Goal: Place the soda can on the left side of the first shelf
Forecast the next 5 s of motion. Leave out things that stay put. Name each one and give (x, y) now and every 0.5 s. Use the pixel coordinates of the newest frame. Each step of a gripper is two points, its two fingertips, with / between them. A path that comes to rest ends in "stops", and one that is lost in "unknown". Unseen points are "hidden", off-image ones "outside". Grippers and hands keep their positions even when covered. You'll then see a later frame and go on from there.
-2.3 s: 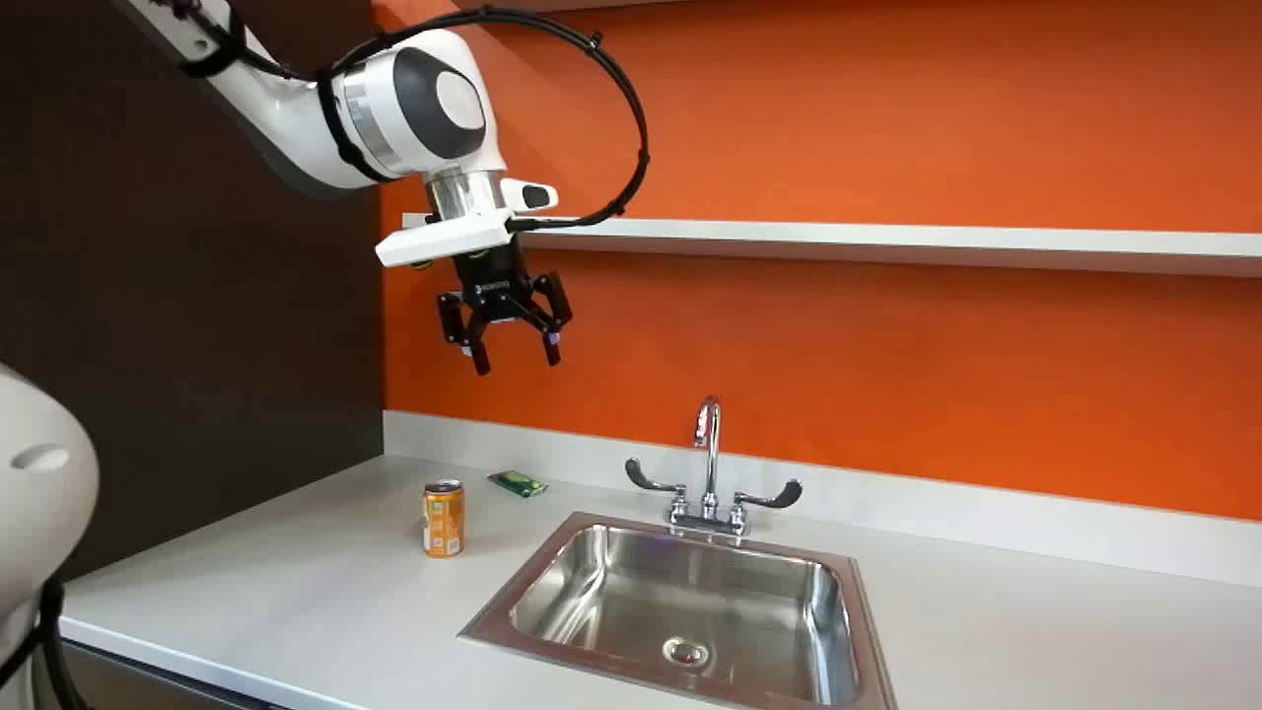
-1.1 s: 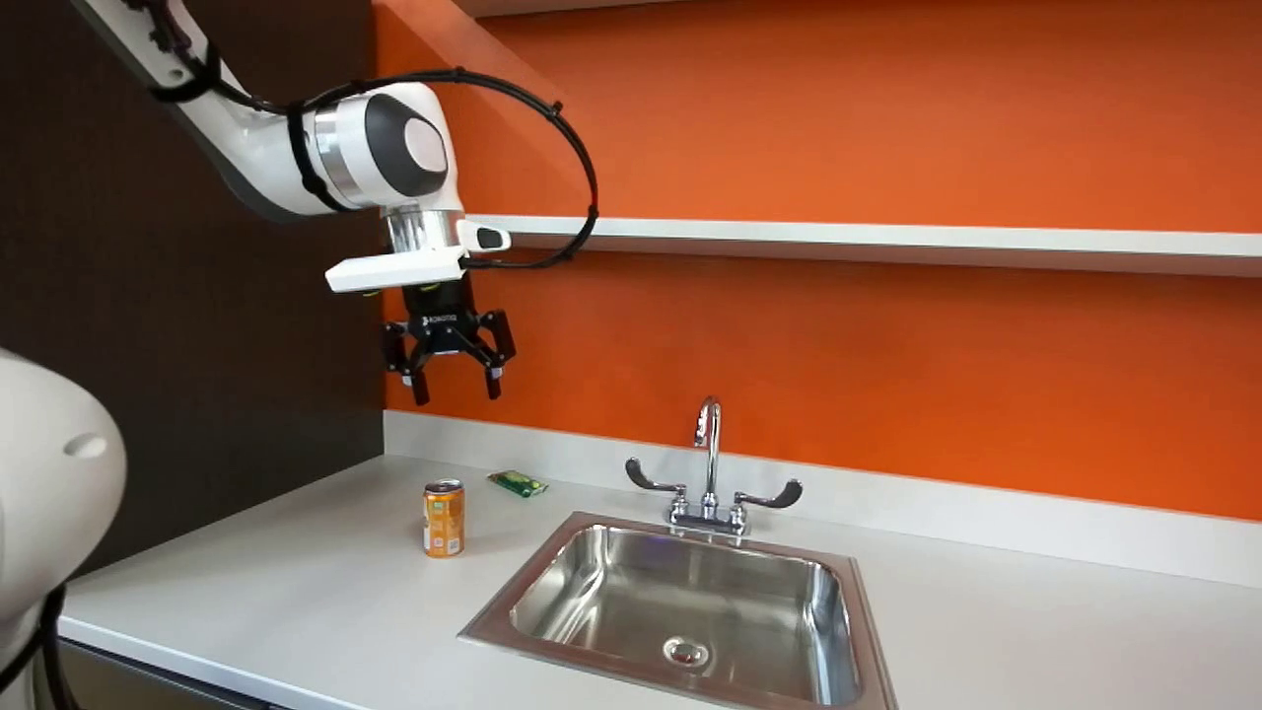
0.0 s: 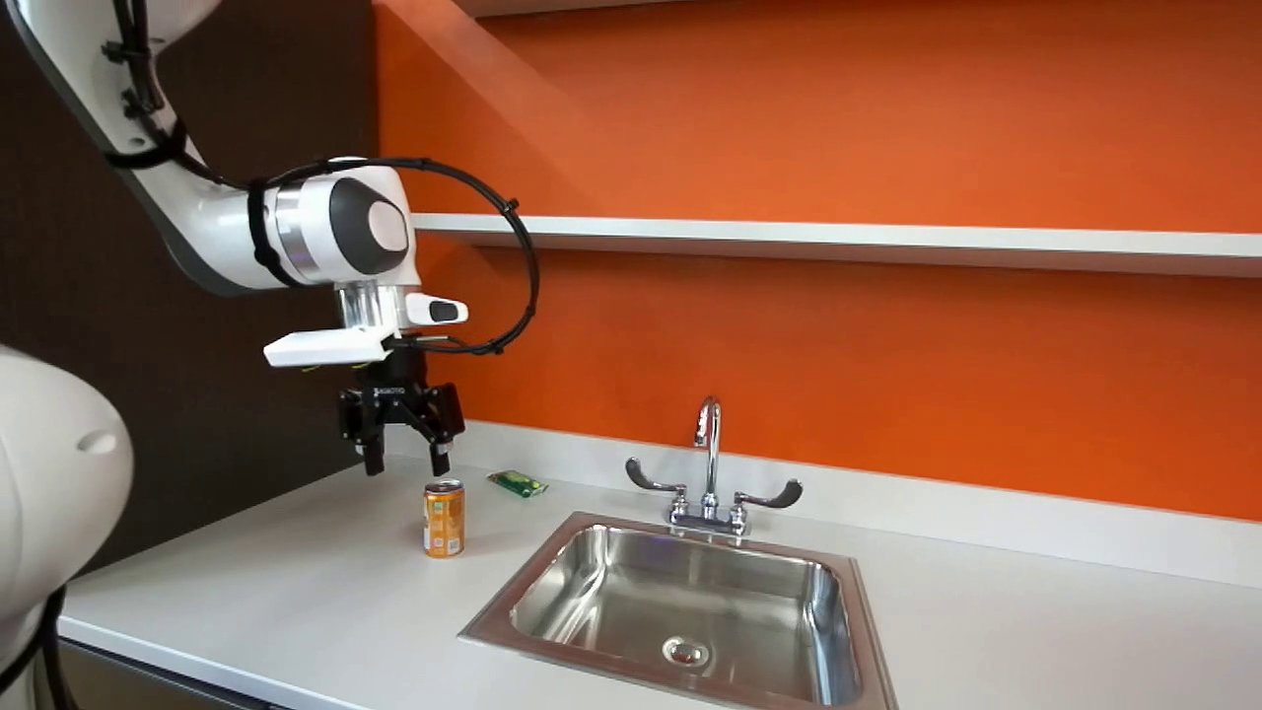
gripper: (442, 472)/(378, 474) (411, 492)/(347, 492) (406, 514)/(348, 508) (410, 529)/(356, 521) (435, 532)/(385, 524) (444, 531)/(397, 521) (455, 523)/(410, 511) (461, 516)/(419, 504) (461, 513)/(420, 500) (464, 511)/(424, 498) (460, 515)/(433, 506)

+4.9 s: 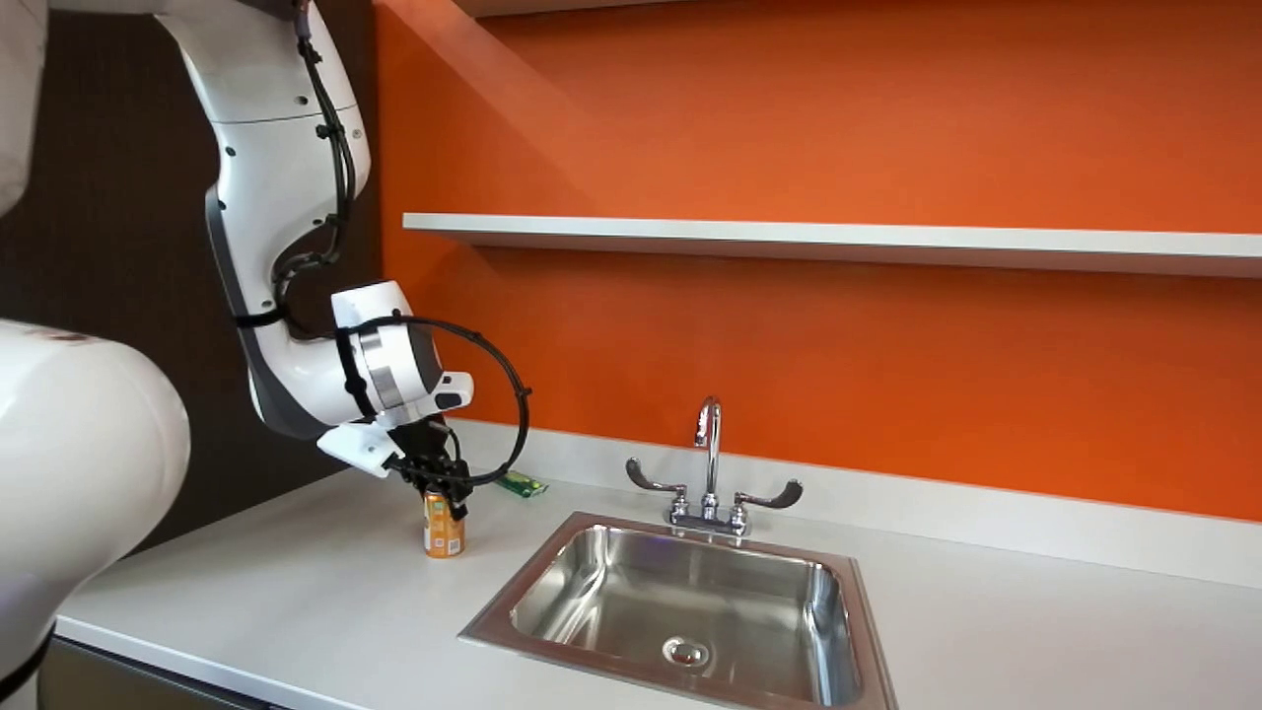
orange soda can: (444, 519) (447, 521) (442, 487) (435, 451) (431, 413) (438, 355) (444, 290) (473, 209) (503, 154) (512, 132) (515, 144)
gripper: (461, 515)/(432, 505) (463, 515)/(437, 506) (463, 500)/(437, 493) (457, 456)/(431, 452) (449, 406)/(421, 405) (458, 345)/(427, 348) (465, 279)/(432, 284) (489, 198)/(456, 205) (526, 128)/(490, 139) (529, 114)/(494, 125) (531, 130)/(498, 138)

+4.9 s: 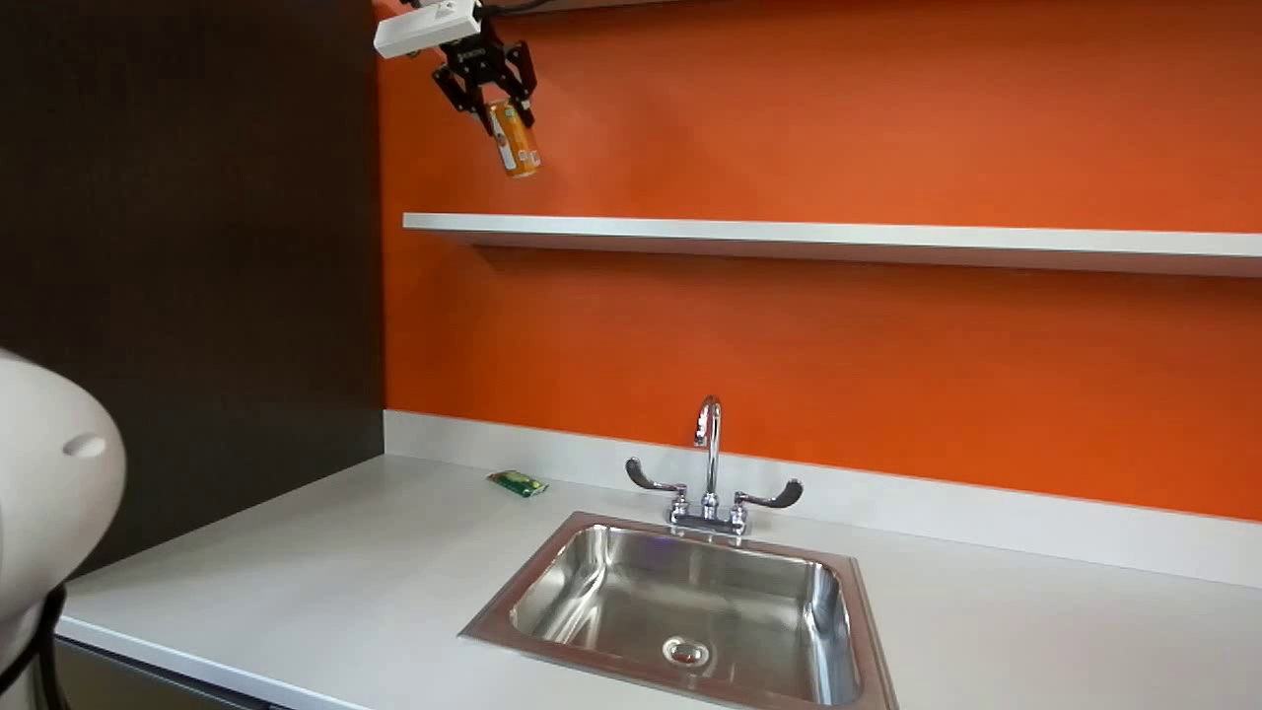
orange soda can: (515, 140) (515, 157) (519, 167) (524, 175) (528, 183) stops
gripper: (531, 124)/(497, 133) (531, 144)/(500, 151) (535, 157)/(504, 164) (543, 167)/(513, 173) (546, 176)/(516, 182) (548, 178)/(518, 184) (559, 167)/(515, 176) (556, 164)/(512, 174) (537, 145)/(492, 156) (526, 130)/(478, 144) (526, 172)/(477, 189)

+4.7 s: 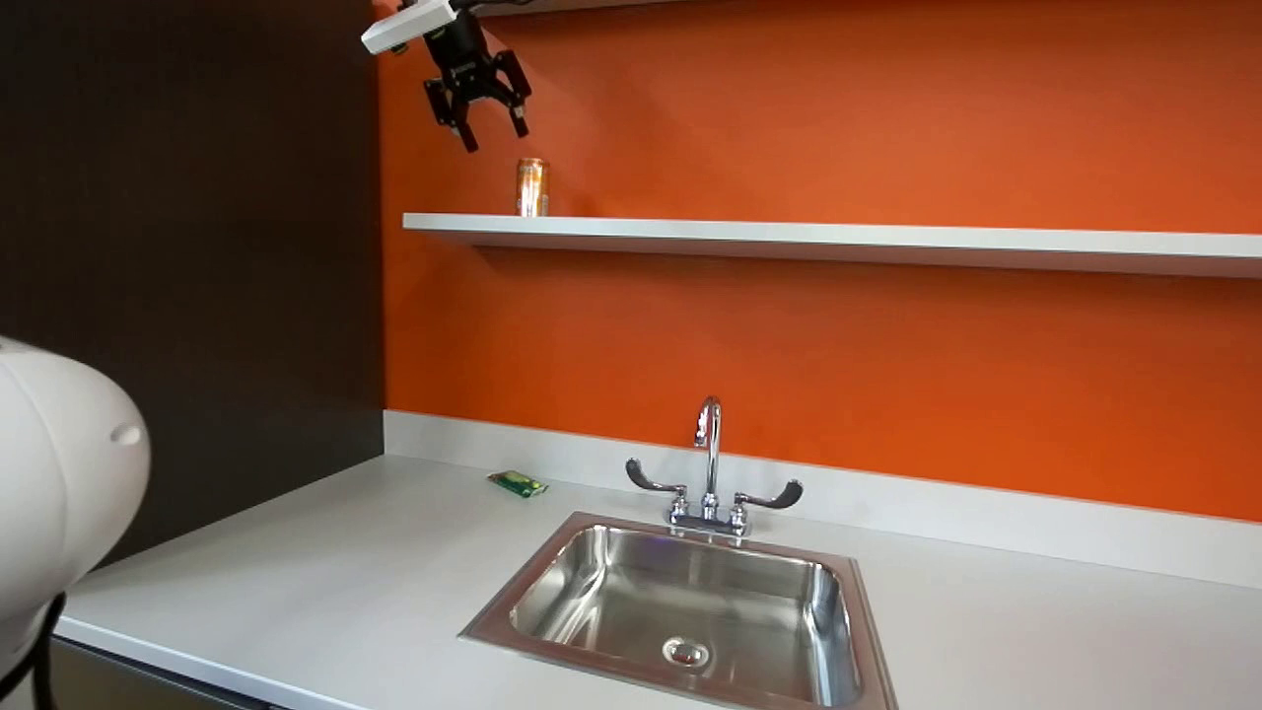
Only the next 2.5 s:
gripper: (525, 136)/(477, 152) (525, 196)/(476, 213) (523, 269)/(470, 281) (523, 321)/(467, 329) (505, 352)/(448, 354) (491, 380)/(432, 380)

